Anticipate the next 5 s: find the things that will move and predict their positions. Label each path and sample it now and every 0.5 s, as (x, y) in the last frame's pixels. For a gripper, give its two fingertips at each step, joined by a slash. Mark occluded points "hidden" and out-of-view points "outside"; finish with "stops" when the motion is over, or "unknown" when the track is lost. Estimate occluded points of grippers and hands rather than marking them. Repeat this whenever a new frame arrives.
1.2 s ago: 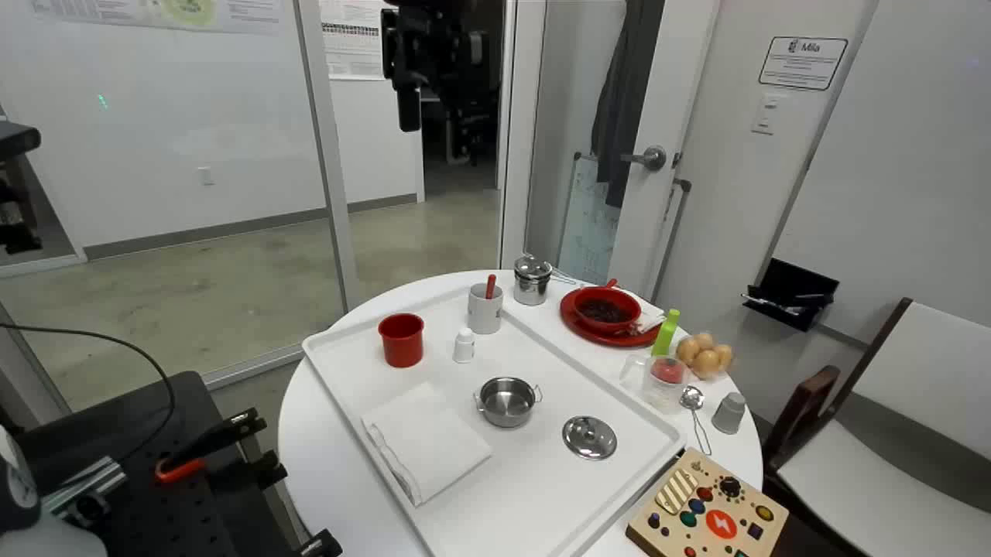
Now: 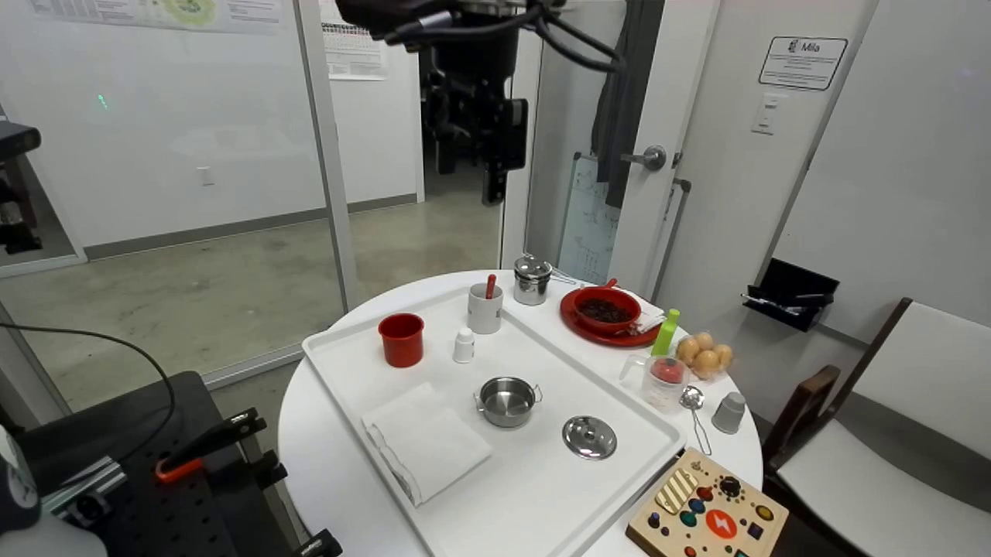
small steel pot lid: (588, 438) (588, 438) (588, 438) (588, 438) (588, 438) (588, 438) (588, 438) (588, 438) (593, 440) (600, 419) (572, 395)
gripper: (497, 207)/(453, 178) (557, 258)/(515, 230) (591, 334)/(551, 301) (609, 365)/(570, 332) (608, 376)/(570, 343) (593, 403)/(562, 370) (606, 436)/(575, 402) (603, 451)/(576, 421) (601, 442)/(591, 431) (604, 426)/(598, 419) (599, 383)/(592, 377)

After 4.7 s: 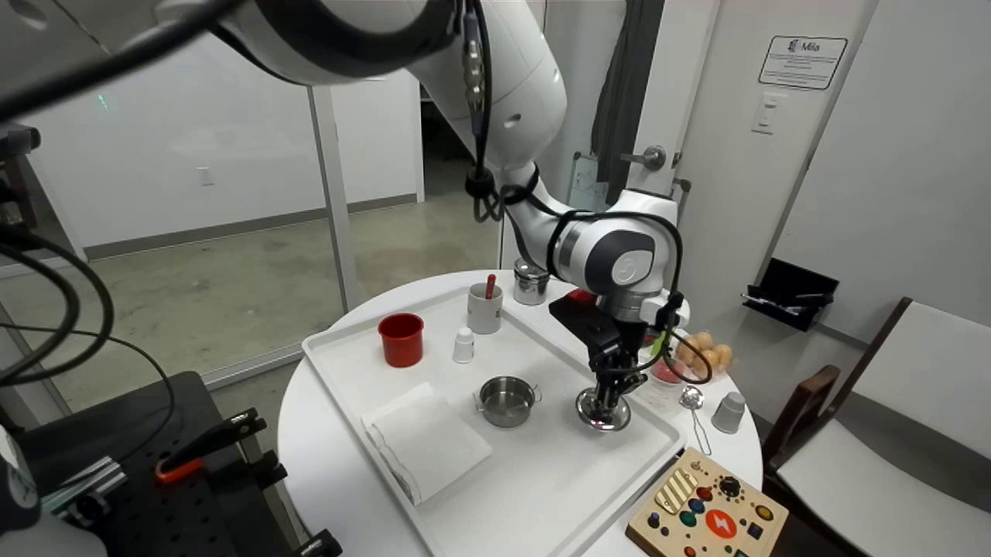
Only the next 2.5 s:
small steel pot lid: (602, 408) (557, 388) (522, 378) (506, 383) (517, 391) (509, 395)
gripper: (609, 409)/(602, 403) (580, 378)/(573, 373) (521, 371)/(514, 366) (513, 379)/(506, 375) (524, 386)/(517, 382) (517, 391)/(511, 387)

